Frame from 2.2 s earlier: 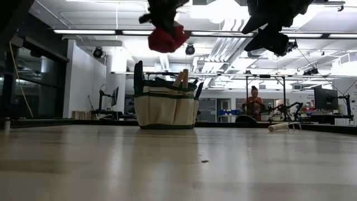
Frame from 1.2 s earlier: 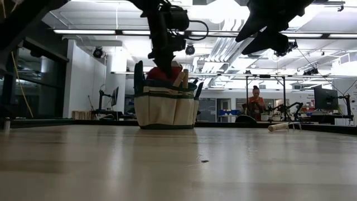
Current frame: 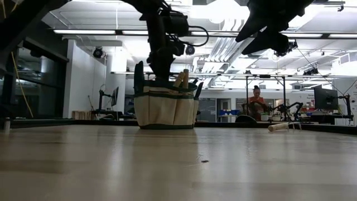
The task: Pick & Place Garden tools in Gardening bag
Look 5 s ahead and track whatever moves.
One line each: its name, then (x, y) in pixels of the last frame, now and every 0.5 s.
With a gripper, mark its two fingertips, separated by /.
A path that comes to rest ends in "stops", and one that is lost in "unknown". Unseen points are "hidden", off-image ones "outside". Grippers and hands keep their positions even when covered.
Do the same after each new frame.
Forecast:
beige and green gardening bag: (166, 103) (166, 103) (166, 103) (166, 103) (166, 103) (166, 103) (166, 103) (166, 103) (169, 101) (172, 99) (179, 97)
robot's left gripper: (162, 76)/(167, 76) (164, 67)/(167, 65) (171, 61)/(167, 57) (169, 71)/(166, 71) (174, 76)/(169, 77) (165, 82)/(160, 83) (165, 84)/(161, 84) (164, 84)/(163, 84) (170, 66)/(170, 66) (180, 51)/(180, 51) (195, 41)/(195, 41)
robot's right gripper: (237, 42)/(243, 53) (238, 43)/(244, 54) (242, 47)/(247, 57) stops

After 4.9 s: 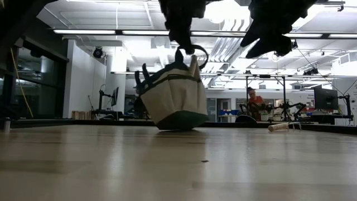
beige and green gardening bag: (175, 97) (193, 98) (210, 100) (217, 101) (218, 101) (218, 101) (221, 101) (226, 101) (230, 102) (233, 104) (236, 106)
robot's left gripper: (191, 43)/(191, 43) (205, 38)/(205, 38) (211, 42)/(211, 42) (213, 42)/(213, 42) (212, 42)/(212, 41) (212, 42)/(212, 42) (220, 36)/(220, 36) (228, 26)/(228, 26) (232, 42)/(232, 42) (222, 49)/(222, 49) (222, 48)/(222, 48)
robot's right gripper: (242, 46)/(247, 57) (241, 36)/(245, 50) (254, 56)/(258, 68) (250, 68)/(254, 79) (248, 76)/(249, 82) (247, 96)/(249, 99) (251, 112)/(254, 116) (266, 127)/(269, 129) (283, 118)/(284, 129) (270, 59)/(270, 78) (259, 86)/(261, 93)

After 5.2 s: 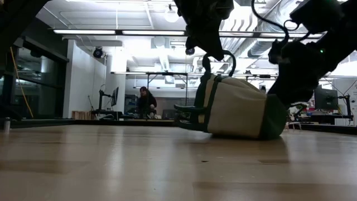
beige and green gardening bag: (238, 107) (242, 101) (233, 95) (224, 89) (231, 93) (232, 94) (231, 93) (233, 94) stops
robot's left gripper: (222, 48)/(222, 48) (235, 27)/(235, 27) (252, 13)/(252, 13) outside (275, 14)/(275, 14) (260, 35)/(260, 35) (258, 38)/(258, 38) (255, 42)/(255, 42) (254, 53)/(254, 53) (257, 57)/(257, 57) (257, 57)/(259, 55)
robot's right gripper: (265, 104)/(267, 110) (274, 121)/(276, 125) (268, 131)/(270, 133) (248, 118)/(251, 119) (249, 124)/(252, 125) (264, 129)/(266, 132) (271, 118)/(276, 123) (286, 113)/(290, 121) (292, 107)/(295, 114) (279, 86)/(290, 91) (269, 82)/(282, 88)

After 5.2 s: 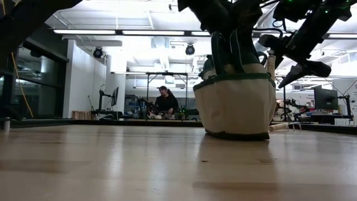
robot's left gripper: (256, 58)/(259, 55) (254, 57)/(259, 48) (247, 34)/(250, 29) (220, 42)/(224, 38) (206, 48)/(213, 41) (196, 53)/(201, 47) (190, 55)/(193, 49) stops
robot's right gripper: (266, 80)/(279, 87) (265, 79)/(279, 87) (266, 79)/(280, 87) (261, 69)/(274, 77) (258, 43)/(266, 48) (263, 74)/(274, 73) (259, 89)/(274, 88) (269, 102)/(284, 102) (270, 116)/(284, 119) (272, 123)/(286, 126) (272, 132)/(287, 134)

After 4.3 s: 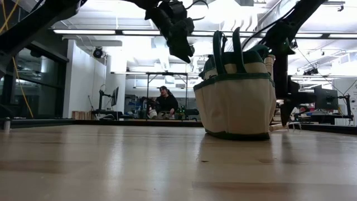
wooden-handled hand rake: (284, 127) (284, 127) (285, 127) (281, 127) (277, 109) hidden (265, 57) (252, 34) (243, 22) (230, 15) (220, 11)
robot's left gripper: (190, 55)/(193, 49) (190, 56)/(192, 49) (189, 56)/(191, 50) (189, 56)/(191, 50) (189, 56)/(191, 50) (198, 48)/(199, 39) (236, 10)/(233, 1) outside outside outside (227, 3)/outside
robot's right gripper: (273, 122)/(287, 124) (272, 132)/(286, 134) (277, 133)/(286, 134) (278, 132)/(283, 132) (271, 111)/(275, 112) (268, 81)/(271, 82) (265, 61)/(267, 63) (260, 40)/(261, 43) (259, 35)/(259, 37) (238, 21)/(238, 23) (235, 15)/(234, 18)

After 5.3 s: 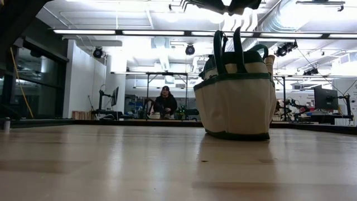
wooden-handled hand rake: (214, 7) (212, 7) (212, 8) (210, 11) (206, 17) (212, 18) (216, 8) (218, 1) hidden hidden hidden
robot's left gripper: (224, 5)/(223, 0) (222, 6)/(222, 3) (223, 3)/(223, 1) (219, 9)/(219, 6) (212, 17)/(213, 15) (220, 14)/(221, 11) outside outside outside outside outside
robot's right gripper: (231, 12)/(230, 14) (230, 11)/(230, 13) (231, 11)/(231, 13) (241, 3)/(241, 11) (269, 7)/(271, 13) (262, 13)/(265, 21) (260, 19)/(262, 28) outside outside outside outside

